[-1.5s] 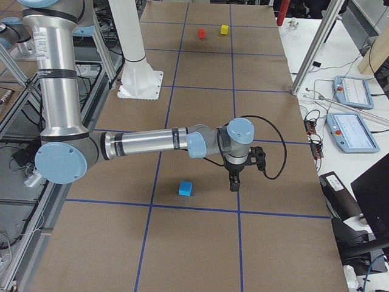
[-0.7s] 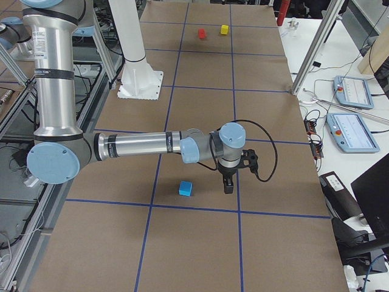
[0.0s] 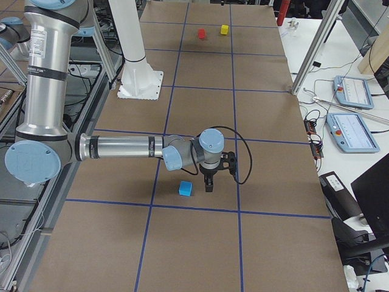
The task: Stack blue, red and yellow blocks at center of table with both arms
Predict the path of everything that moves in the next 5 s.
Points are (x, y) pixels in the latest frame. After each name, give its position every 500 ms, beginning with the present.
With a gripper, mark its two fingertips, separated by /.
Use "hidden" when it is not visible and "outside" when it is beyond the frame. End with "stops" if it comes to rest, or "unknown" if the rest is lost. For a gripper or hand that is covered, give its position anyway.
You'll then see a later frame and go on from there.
blue block: (185, 189) (185, 189) (185, 189) (185, 189) (185, 189) (185, 189) (185, 189) (187, 185) (197, 156) (207, 124) (218, 91)
robot's right gripper: (206, 170)/(207, 188) (198, 173)/(195, 191) (192, 175)/(189, 193) (190, 176)/(186, 193) (188, 177)/(185, 194) (187, 180)/(185, 196) (186, 183)/(184, 196) (189, 179)/(187, 188) (208, 142)/(208, 150) (219, 95)/(219, 101) (220, 82)/(219, 88)

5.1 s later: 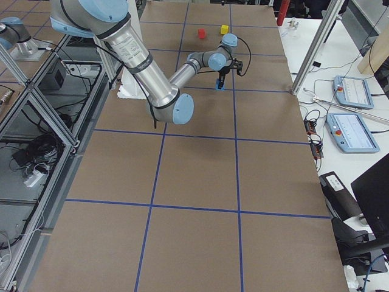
robot's left gripper: outside/(223, 4) outside/(223, 4) outside/(223, 4) outside/(223, 4) outside/(223, 4) (225, 0)/(223, 5) (220, 12)/(221, 17) (207, 24)/(210, 29) (200, 26)/(203, 32) stops
robot's right gripper: (220, 82)/(220, 88) (219, 83)/(219, 88) (217, 84)/(217, 89) (217, 84)/(216, 89) (217, 83)/(216, 89) (218, 79)/(217, 89) (220, 77)/(219, 88) (221, 83)/(219, 94) (220, 86)/(218, 97) stops

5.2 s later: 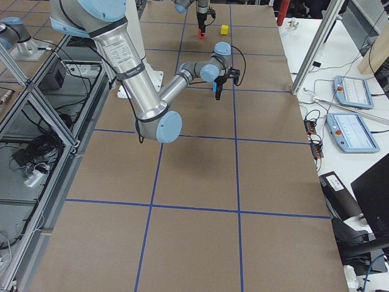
red block: (202, 33) (202, 33) (206, 39) (213, 48) (220, 59) (227, 72) (223, 78) (221, 78) (219, 79) stops
robot's left gripper: (200, 30)/(202, 36) (201, 31)/(202, 36) (202, 33)/(203, 36) (212, 40)/(213, 44) (221, 59)/(221, 62) (228, 70)/(227, 75) (222, 76)/(221, 81) (221, 76)/(221, 81) (220, 77)/(220, 82) stops
robot's right gripper: (220, 88)/(218, 99) (220, 88)/(218, 99) (220, 87)/(218, 98) (222, 98)/(221, 110) (224, 120)/(224, 132) (224, 134)/(222, 147) (222, 137)/(220, 151) stops

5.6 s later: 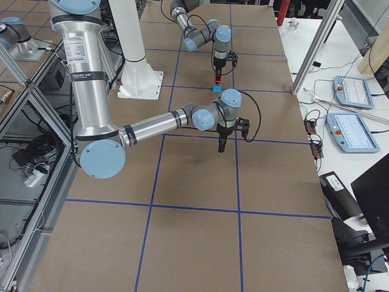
robot's left gripper: (218, 78)/(217, 83) (218, 78)/(217, 83) (218, 78)/(217, 83) (218, 78)/(218, 83) (218, 78)/(218, 83) (218, 78)/(218, 83) (219, 78)/(218, 83) (219, 78)/(218, 83) (219, 75)/(219, 84) (222, 63)/(221, 71) (231, 37)/(228, 44)

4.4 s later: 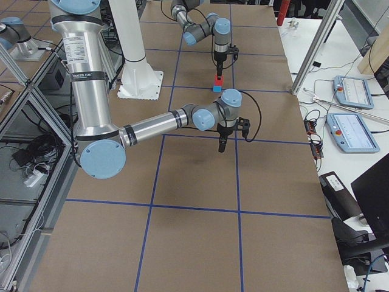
yellow block: hidden hidden hidden (224, 30) (224, 30) (224, 30) (226, 30) (227, 31) (229, 31) (229, 38) (229, 47)
robot's left gripper: (221, 67)/(220, 76) (229, 42)/(226, 49) (234, 24)/(230, 31) (229, 20)/(226, 26) (228, 21)/(225, 27) (227, 22)/(226, 28) (227, 24)/(225, 30) (226, 27)/(224, 32) (227, 29)/(226, 33) (232, 38)/(232, 41) (224, 55)/(224, 59)

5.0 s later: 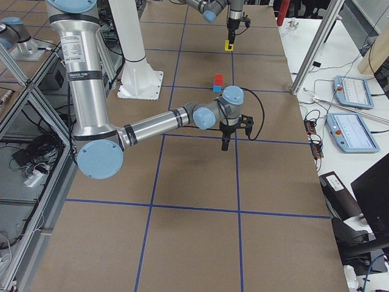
yellow block: (229, 46) (223, 59) (218, 72) stops
robot's left gripper: (224, 54)/(225, 58) (219, 67)/(220, 72) (219, 70)/(220, 75) stops

